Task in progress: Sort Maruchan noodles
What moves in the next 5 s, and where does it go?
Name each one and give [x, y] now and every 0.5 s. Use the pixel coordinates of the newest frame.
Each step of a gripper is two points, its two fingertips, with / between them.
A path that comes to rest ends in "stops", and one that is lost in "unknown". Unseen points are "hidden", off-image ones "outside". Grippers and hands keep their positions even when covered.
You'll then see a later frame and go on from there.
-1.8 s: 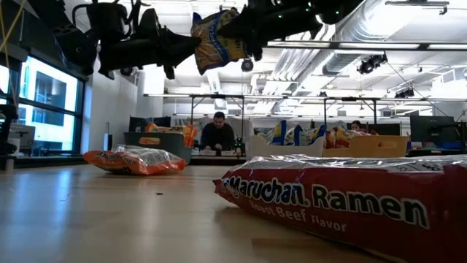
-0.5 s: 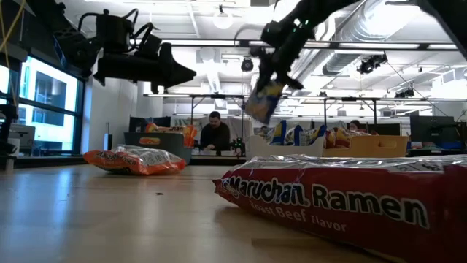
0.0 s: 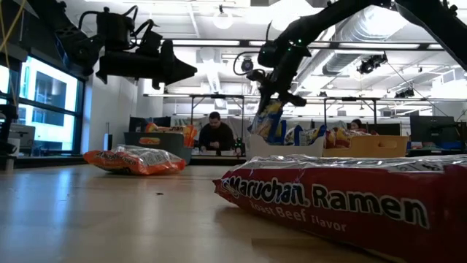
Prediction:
blue and yellow ramen packet: [266, 122] [267, 131] [268, 137] [268, 137] [269, 141] [267, 142] stops
robot's left gripper: [195, 73]/[197, 71] [195, 74]/[197, 71] [195, 74]/[197, 71] [196, 76]/[198, 73] [196, 78]/[198, 74] [195, 78]/[198, 75] [195, 85]/[197, 82] [195, 84]/[197, 82] [204, 76]/[204, 75] [151, 105]/[151, 105] [35, 81]/[20, 64]
robot's right gripper: [261, 114]/[266, 117] [259, 125]/[265, 128] [253, 119]/[266, 126] [272, 111]/[275, 112] [262, 126]/[262, 126] [251, 107]/[251, 107] [273, 140]/[273, 140] [257, 148]/[257, 148] [251, 111]/[251, 111] [269, 84]/[269, 84] [273, 90]/[273, 90]

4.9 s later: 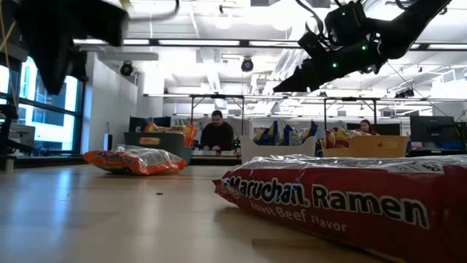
red roast beef ramen packet: hidden hidden hidden hidden hidden hidden [21, 129] [111, 59] [171, 62] [203, 63] [212, 64]
robot's left gripper: [53, 94]/[49, 85] outside outside outside outside outside outside [129, 24]/[129, 24] [194, 25]/[194, 25] [213, 29]/[213, 29] [222, 36]/[222, 36]
robot's right gripper: [273, 90]/[273, 90] [274, 91]/[274, 91] [275, 96]/[275, 96] [274, 93]/[274, 93] [275, 94]/[275, 94] [275, 95]/[275, 95] [275, 95]/[275, 95] [269, 79]/[269, 79] [255, 56]/[247, 58] [236, 51]/[219, 54] [221, 58]/[211, 59]

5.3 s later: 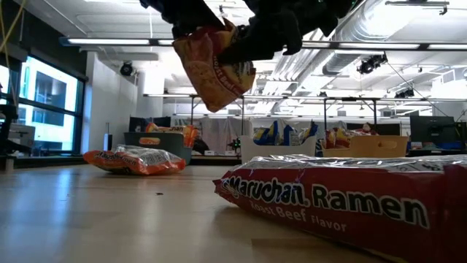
red roast beef ramen packet: [216, 65] [238, 73] [309, 99] [352, 112] [359, 120] [359, 133] [366, 136] [374, 133] [372, 136] [368, 142] [366, 144]
robot's left gripper: [224, 32]/[224, 31] [206, 34]/[207, 25] [197, 71]/[198, 65] [192, 77]/[192, 72] [191, 80]/[191, 76] [190, 84]/[191, 79] stops
robot's right gripper: [220, 60]/[214, 60] [232, 68]/[228, 68] [304, 102]/[301, 101] [345, 113]/[344, 113] [355, 120]/[353, 121] [355, 139]/[352, 139] [363, 137]/[360, 136] [378, 132]/[374, 132] [375, 140]/[371, 140] [362, 146]/[358, 145] [360, 145]/[355, 144]

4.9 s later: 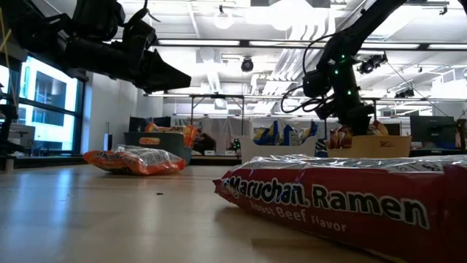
orange ramen packet: [135, 161] [135, 161] [135, 161] [135, 161] [135, 161] [135, 161] [136, 161] [137, 159] [141, 146] [148, 120] [154, 94]
robot's left gripper: [190, 84]/[190, 80] [190, 84]/[190, 80] [190, 84]/[190, 80] [190, 84]/[190, 80] [187, 95]/[187, 93] [129, 120]/[125, 121] [137, 136]/[123, 151] [138, 155]/[129, 170] [139, 145]/[139, 145] [157, 71]/[157, 71] [156, 68]/[156, 68]
robot's right gripper: [360, 145]/[355, 144] [362, 137]/[358, 134] [361, 137]/[359, 134] [359, 129]/[355, 124] [323, 105]/[323, 105] [302, 91]/[302, 90] stops

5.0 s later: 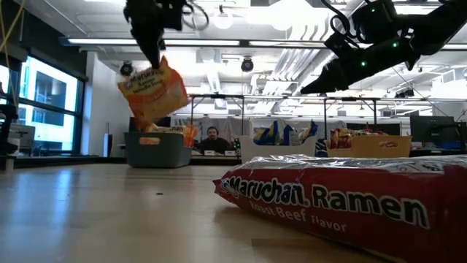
orange ramen packet: [154, 94] [163, 99] [162, 109] [160, 116] [160, 120] [160, 125] [160, 126] [160, 126] [145, 121] [145, 126] [146, 130]
robot's left gripper: [156, 68]/[156, 68] [163, 82]/[163, 82] [160, 85]/[160, 85] [153, 101]/[153, 101] [161, 105]/[161, 105] [166, 92]/[165, 88] [160, 107]/[158, 105] [151, 120]/[147, 121] [137, 112]/[135, 112] [135, 116]/[134, 116] [137, 125]/[136, 124]

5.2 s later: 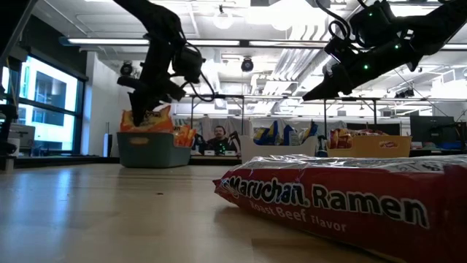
red roast beef ramen packet: [354, 203] [354, 203] [354, 203] [354, 203] [354, 203] [354, 203] [359, 197] [371, 180] [383, 164] [394, 121] [381, 114]
robot's left gripper: [139, 125]/[137, 125] [148, 119]/[142, 120] [154, 97]/[152, 94] [145, 148]/[145, 148] [161, 145]/[161, 145] [172, 117]/[171, 117] [199, 180]/[184, 183] [251, 181]/[238, 193] [266, 144]/[265, 144] [310, 87]/[310, 87] [322, 43]/[322, 43]
robot's right gripper: [303, 99]/[303, 99] [303, 99]/[303, 99] [304, 102]/[304, 102] [304, 102]/[304, 102] [304, 101]/[304, 101] [302, 99]/[302, 99] [302, 96]/[302, 96] [302, 96]/[302, 96] [302, 96]/[302, 96] [316, 103]/[316, 103] [359, 79]/[358, 79]

